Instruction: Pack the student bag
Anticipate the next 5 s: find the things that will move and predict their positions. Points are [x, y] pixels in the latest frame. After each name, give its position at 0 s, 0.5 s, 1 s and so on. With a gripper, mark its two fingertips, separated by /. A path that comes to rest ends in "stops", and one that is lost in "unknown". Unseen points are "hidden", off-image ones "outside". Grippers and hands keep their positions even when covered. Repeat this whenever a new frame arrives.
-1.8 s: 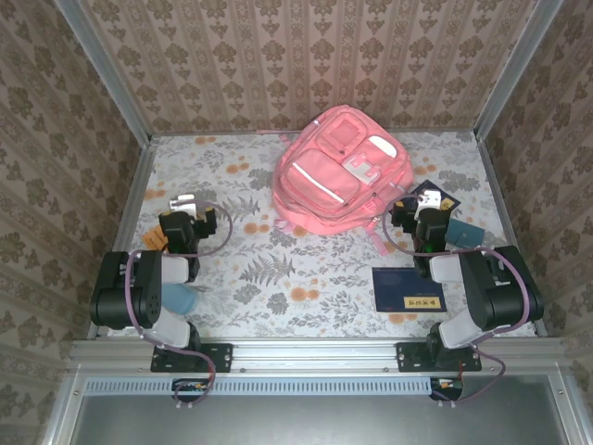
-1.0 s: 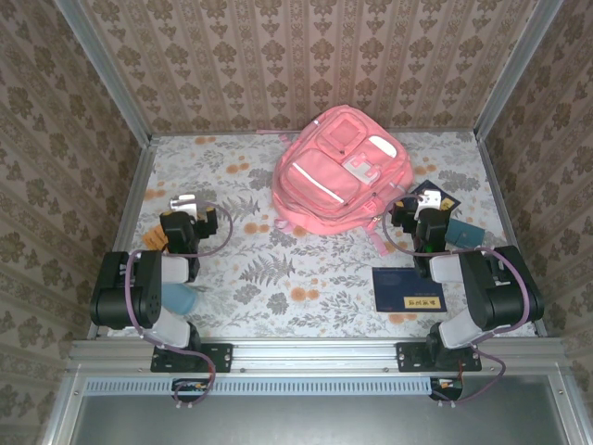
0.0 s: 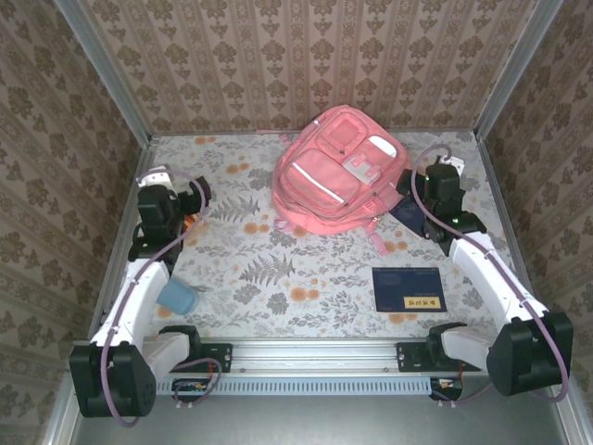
pink backpack: [341, 172] [341, 172] [335, 179] [320, 202] [308, 222] [302, 215] [291, 211] [282, 209] [282, 209] [282, 208] [280, 204]
robot's left gripper: [165, 191]/[198, 180] [195, 202]/[223, 192] [199, 206]/[228, 197] [220, 200]/[243, 192] [267, 201]/[277, 198] [269, 212]/[277, 208] [251, 198]/[272, 193] [289, 209]/[308, 215] [301, 217]/[313, 221] [305, 219]/[307, 219] [294, 200]/[294, 200]
robot's right gripper: [410, 176]/[443, 189] [318, 184]/[340, 189] [295, 187]/[314, 190] [277, 244]/[295, 239] [330, 204]/[348, 211] [325, 202]/[342, 209] [325, 190]/[346, 199] [366, 205]/[392, 219] [369, 212]/[396, 225] [368, 211]/[394, 222] [341, 223]/[356, 224]

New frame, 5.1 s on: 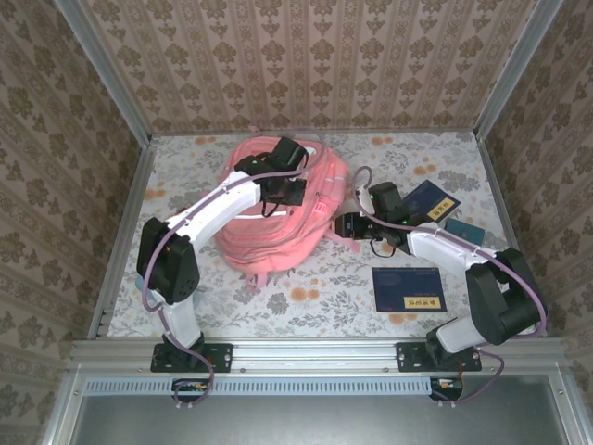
pink backpack: [279, 203] [278, 203] [278, 203] [279, 202] [280, 202] [285, 201] [291, 200] [295, 199] [296, 198] [297, 195] [298, 193]
robot's left gripper: [292, 196]/[292, 196] [293, 196]/[293, 196] [288, 193]/[288, 193] [287, 191]/[287, 191] [288, 191]/[288, 191] [291, 188]/[291, 188] [289, 182]/[305, 182] [295, 193]/[311, 205] [304, 210]/[314, 220] [311, 212]/[311, 212] [317, 204]/[317, 204]
robot's right gripper: [337, 225]/[348, 225] [324, 227]/[337, 224] [318, 230]/[330, 226] [323, 234]/[329, 232] [324, 230]/[326, 230] [317, 242]/[317, 242] [326, 235]/[326, 235] [338, 229]/[338, 229] [338, 229]/[339, 229] [332, 234]/[332, 234] [318, 242]/[322, 240]

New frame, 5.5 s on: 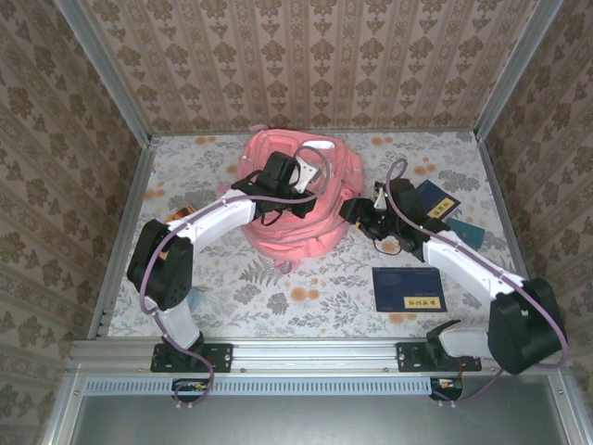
pink backpack: [299, 193] [297, 194] [290, 194] [277, 189] [276, 189] [276, 189] [278, 189] [286, 189] [299, 191] [307, 194] [307, 194]
robot's left gripper: [313, 202]/[313, 202] [311, 201]/[311, 201] [285, 195]/[300, 198] [280, 237]/[296, 237] [283, 236]/[290, 235] [285, 235]/[285, 235] [284, 235]/[284, 235] [267, 239]/[267, 239] [280, 238]/[280, 238] [306, 241]/[306, 241] [306, 242]/[306, 242]
robot's right gripper: [339, 212]/[351, 221] [324, 218]/[329, 225] [315, 220]/[315, 221] [297, 212]/[297, 212] [296, 213]/[296, 213] [297, 214]/[297, 214] [297, 214]/[297, 214] [317, 215]/[317, 215] [335, 209]/[345, 219] [339, 229]/[350, 240] [340, 224]/[348, 232]

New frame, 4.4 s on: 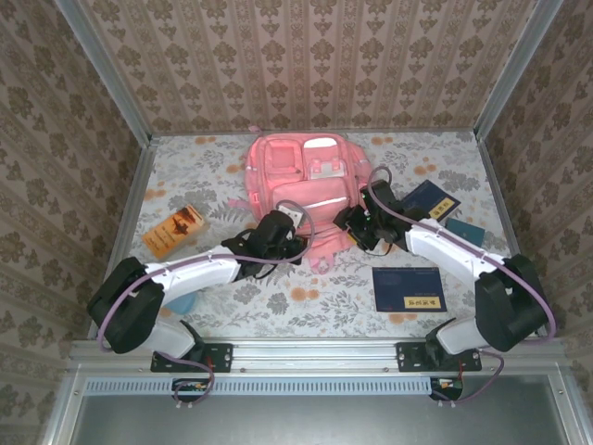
pink backpack: [307, 194] [307, 194] [308, 194] [309, 193] [311, 192] [301, 190] [294, 189] stops
navy book with yellow label: [425, 208] [425, 208] [425, 208] [425, 208] [425, 208] [425, 208] [420, 211] [408, 218] [396, 226] [389, 230] [387, 231]
robot's left gripper: [304, 242]/[304, 242] [306, 241]/[306, 241] [296, 241]/[296, 241] [264, 233]/[264, 233] [256, 221]/[256, 221] [229, 215]/[238, 214] [198, 208]/[230, 202] [200, 197]/[231, 190] [205, 201]/[235, 193] [242, 206]/[272, 202] [323, 215]/[340, 216]
robot's right gripper: [337, 224]/[349, 236] [340, 223]/[349, 232] [349, 226]/[350, 227] [358, 219]/[358, 219] [358, 217]/[358, 217] [332, 213]/[337, 215] [371, 186]/[392, 198] [390, 187]/[411, 199] [376, 206]/[396, 218] [365, 215]/[386, 226] [401, 229]/[418, 239]

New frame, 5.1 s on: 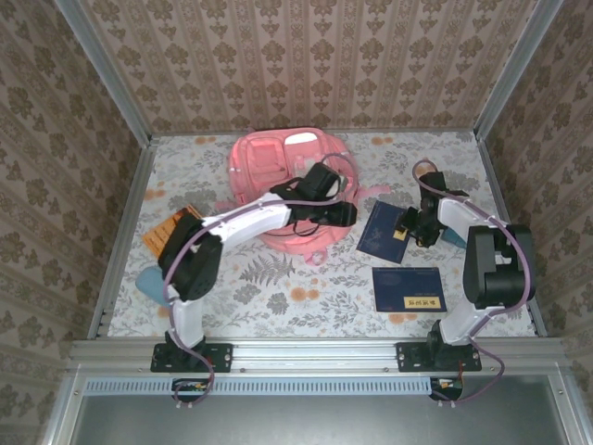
navy book with yellow label: [386, 232] [386, 232] [385, 233] [383, 231] [384, 213] [352, 187] [323, 187] [312, 181] [292, 165] [281, 150] [281, 155]
robot's left gripper: [337, 217]/[352, 218] [362, 228]/[369, 229] [362, 231]/[366, 231] [361, 230]/[366, 231] [337, 195]/[358, 196] [301, 199]/[321, 192] [307, 191]/[318, 180] [299, 182]/[300, 181] [279, 164]/[280, 163] [272, 149]/[272, 147] [269, 154]/[269, 152]
robot's right gripper: [400, 231]/[415, 240] [397, 237]/[409, 244] [400, 238]/[406, 242] [402, 235]/[403, 235] [404, 206]/[404, 206] [368, 187]/[368, 187] [345, 183]/[345, 183] [339, 179]/[346, 190] [313, 177]/[324, 198] [294, 168]/[297, 191] [294, 166]/[293, 175]

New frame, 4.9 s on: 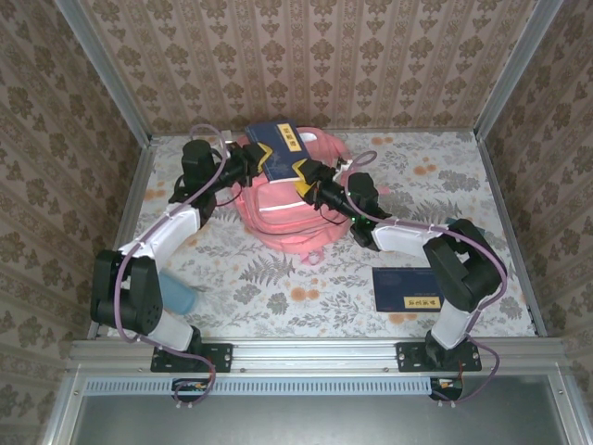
navy book with yellow label: [279, 151] [287, 169] [349, 178] [380, 193] [385, 200] [383, 202] [386, 202] [376, 207] [321, 210] [307, 185] hidden
robot's left gripper: [270, 153]/[270, 151] [265, 173]/[269, 158] [275, 191]/[301, 191] [306, 202]/[326, 217] [308, 202]/[326, 218] [312, 204]/[323, 216] [317, 196]/[318, 197] [317, 166]/[317, 166] [318, 163]/[318, 164] [319, 159]/[319, 159] [315, 158]/[316, 158]
robot's right gripper: [294, 166]/[293, 177] [301, 180]/[301, 182] [358, 185]/[359, 187] [389, 201]/[391, 202] [390, 208]/[392, 209] [388, 210]/[390, 211] [392, 208]/[394, 210] [383, 214]/[385, 216] [330, 215]/[332, 216] [314, 193]/[315, 195] [302, 180]/[306, 187]

